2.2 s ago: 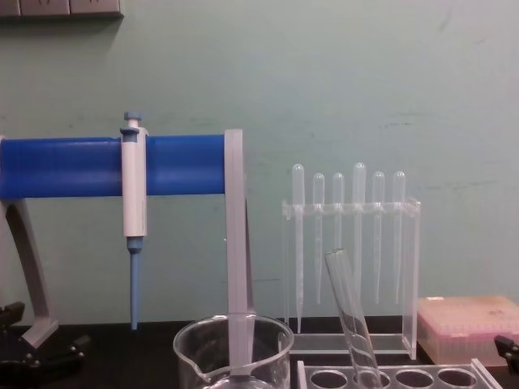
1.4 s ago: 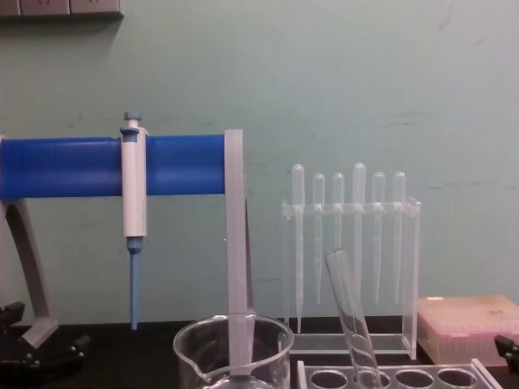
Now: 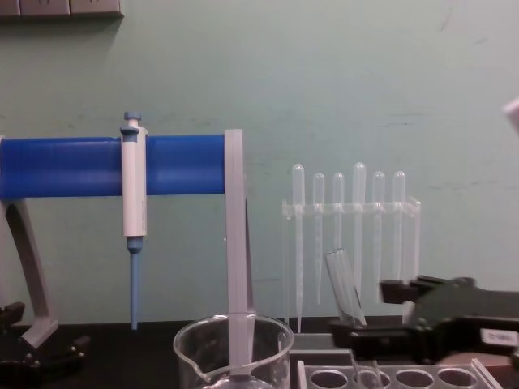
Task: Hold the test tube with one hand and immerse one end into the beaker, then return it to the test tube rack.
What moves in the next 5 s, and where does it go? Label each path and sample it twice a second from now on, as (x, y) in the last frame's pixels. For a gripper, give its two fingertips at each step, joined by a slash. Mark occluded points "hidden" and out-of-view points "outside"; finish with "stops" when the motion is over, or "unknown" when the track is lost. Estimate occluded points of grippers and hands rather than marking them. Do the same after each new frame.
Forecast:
glass test tube: (362, 353) (362, 353) (363, 353) (367, 317) (371, 275) (373, 250) stops
robot's right gripper: (340, 335)/(386, 292) (309, 320)/(351, 286) (322, 309)/(343, 294) (331, 266)/(342, 259) (346, 183)/(359, 179) stops

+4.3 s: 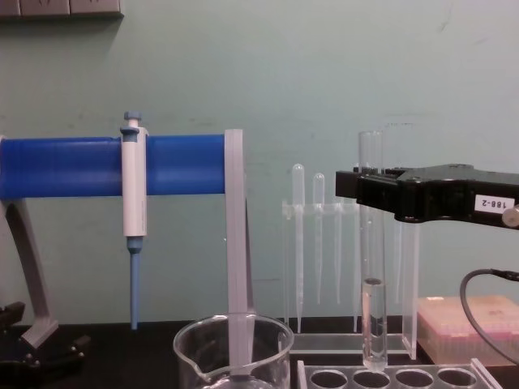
glass test tube: (373, 252) (373, 252) (373, 252) (373, 252) (373, 252) (344, 218) (242, 195) (238, 257) (234, 318) (233, 331) (234, 330)
robot's right gripper: (345, 186)/(357, 181) (345, 186)/(357, 181) (345, 186)/(357, 181) (345, 186)/(357, 181) (345, 186)/(357, 181) (318, 156)/(331, 151) (214, 129)/(229, 125) (206, 229)/(220, 222) (206, 270)/(220, 263) stops

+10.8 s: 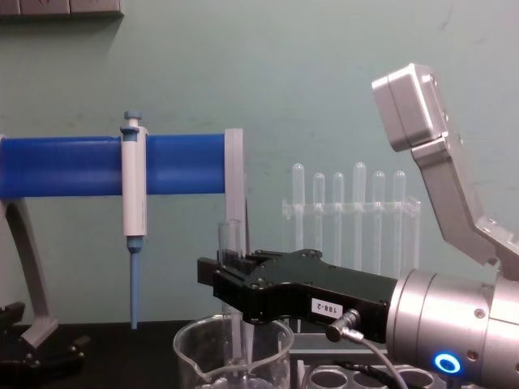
glass test tube: (234, 330) (234, 330) (234, 330) (234, 330) (234, 330) (234, 330) (234, 330) (234, 330) (234, 327) (235, 320) (235, 312)

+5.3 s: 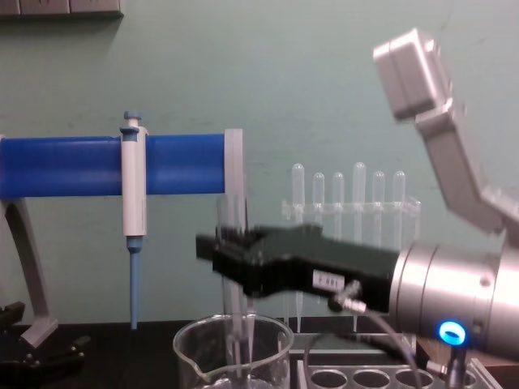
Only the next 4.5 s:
glass test tube: (235, 308) (275, 209) (333, 188) (382, 262) (375, 297) (371, 325) (368, 348) (367, 353) stops
robot's right gripper: (205, 247)/(219, 239) (218, 105)/(233, 101) (330, 117)/(344, 112) (360, 203)/(374, 197) (346, 232)/(360, 225) (341, 277)/(355, 268) (330, 313)/(351, 296) (400, 348)/(452, 308) outside outside

